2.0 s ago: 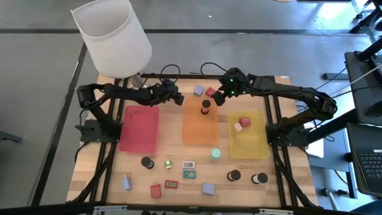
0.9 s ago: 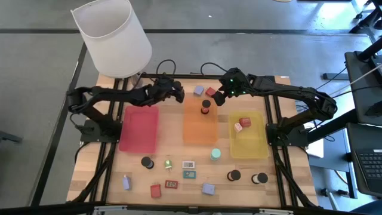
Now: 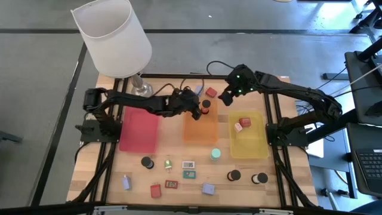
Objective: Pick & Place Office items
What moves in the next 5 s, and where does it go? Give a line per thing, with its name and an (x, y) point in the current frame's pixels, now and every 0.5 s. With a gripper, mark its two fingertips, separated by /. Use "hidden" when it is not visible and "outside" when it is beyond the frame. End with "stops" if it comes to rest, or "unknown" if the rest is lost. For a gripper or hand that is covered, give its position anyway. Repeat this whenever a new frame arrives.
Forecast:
red hourglass with black caps: (205, 107) (205, 107) (205, 107) (205, 107) (205, 107) (205, 107) (205, 107) (205, 108) (204, 115) stops
robot's left gripper: (194, 97)/(200, 103) (195, 101)/(201, 105) (194, 103)/(201, 107) (194, 102)/(202, 109) (187, 81)/(195, 87) (167, 65)/(175, 72) (160, 55)/(168, 63) (153, 48)/(163, 55) stops
robot's right gripper: (218, 97)/(225, 90) (223, 95)/(230, 88) (223, 94)/(230, 87) (223, 94)/(230, 88) (217, 90)/(226, 86) (209, 93)/(219, 88) (207, 91)/(217, 84) (205, 93)/(214, 87) (207, 96)/(215, 90) (209, 96)/(216, 88) (212, 96)/(217, 91)

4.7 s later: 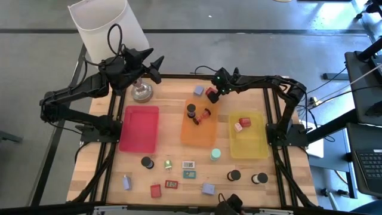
red charger cube: (211, 93) (219, 97) (227, 101) (232, 103) hidden hidden hidden (245, 121) stops
robot's left gripper: (153, 48)/(163, 56) (153, 48)/(164, 56) (154, 50)/(164, 58) (154, 50)/(164, 58) (154, 50)/(164, 58) (154, 49)/(164, 58) (167, 57)/(176, 65) (174, 67)/(182, 74) (168, 74)/(170, 84) (175, 68)/(182, 78) (194, 75)/(203, 81)
robot's right gripper: (210, 96)/(217, 88) (212, 95)/(216, 92) (219, 91)/(224, 87) (246, 120)/(252, 115) (246, 126)/(252, 122) (244, 124)/(252, 119) (245, 117)/(255, 110) (242, 106)/(251, 98) (231, 96)/(237, 85) (221, 97)/(227, 89) (233, 87)/(240, 79)

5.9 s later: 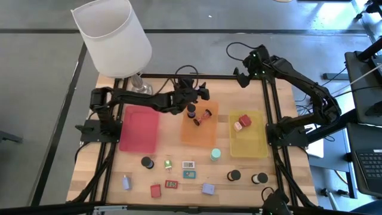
robot's left gripper: (194, 80)/(205, 82) (195, 81)/(206, 83) (196, 84)/(205, 87) (194, 86)/(204, 88) (194, 88)/(204, 90) (196, 89)/(205, 91) (198, 89)/(207, 93) (199, 94)/(208, 98) (203, 102)/(212, 106) (203, 94)/(212, 97) (199, 84)/(208, 88)
robot's right gripper: (239, 78)/(248, 70) (239, 77)/(247, 70) (239, 76)/(247, 69) (232, 75)/(239, 68) stops

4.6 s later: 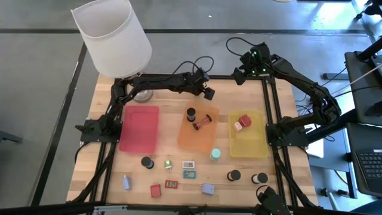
robot's left gripper: (201, 89)/(210, 93) (198, 85)/(207, 89) (196, 87)/(206, 91) (194, 89)/(204, 93) (195, 90)/(204, 93) (194, 90)/(202, 93) (194, 90)/(202, 93) (194, 91)/(200, 93) (194, 92)/(201, 94) (190, 96)/(197, 98) (179, 97)/(185, 100)

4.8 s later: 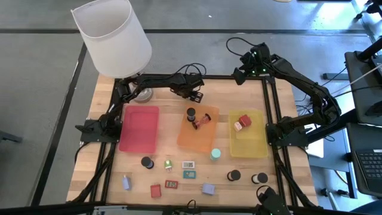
lavender charger cube: hidden hidden hidden hidden (183, 99) (194, 95) (206, 91) hidden hidden hidden hidden
robot's left gripper: (185, 95)/(191, 98) (176, 98)/(182, 102) (175, 98)/(184, 102) (179, 98)/(187, 101) (180, 96)/(186, 99) (188, 83)/(194, 88) (202, 88)/(206, 95) (210, 86)/(213, 95) (214, 86)/(215, 95) (214, 85)/(216, 94) (210, 82)/(214, 92)
robot's right gripper: (231, 75)/(239, 69) (231, 75)/(239, 69) (231, 75)/(239, 69) (231, 75)/(239, 69) (231, 75)/(239, 69) (224, 79)/(230, 76) (214, 86)/(220, 84) (211, 91)/(218, 88) (212, 90)/(217, 87) (213, 89)/(216, 88) (225, 91)/(228, 90)

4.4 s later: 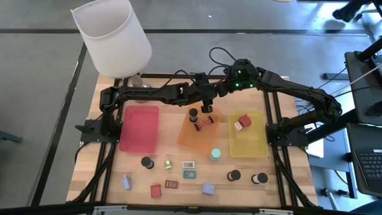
robot's left gripper: (214, 85)/(216, 94) (212, 82)/(215, 92) (199, 83)/(203, 93) (189, 80)/(193, 90) (188, 78)/(192, 88) (188, 80)/(193, 89) (189, 80)/(193, 89) (188, 81)/(192, 90) (187, 88)/(192, 97) (190, 109)/(196, 118) (182, 122)/(189, 130)
robot's right gripper: (213, 89)/(215, 88) (220, 88)/(223, 86) (247, 112)/(251, 110) (247, 131)/(251, 129) (251, 130)/(255, 129) (252, 123)/(257, 122) (249, 120)/(254, 119) (246, 118)/(255, 116) (241, 108)/(250, 103) (233, 120)/(238, 111) (223, 142)/(221, 130)

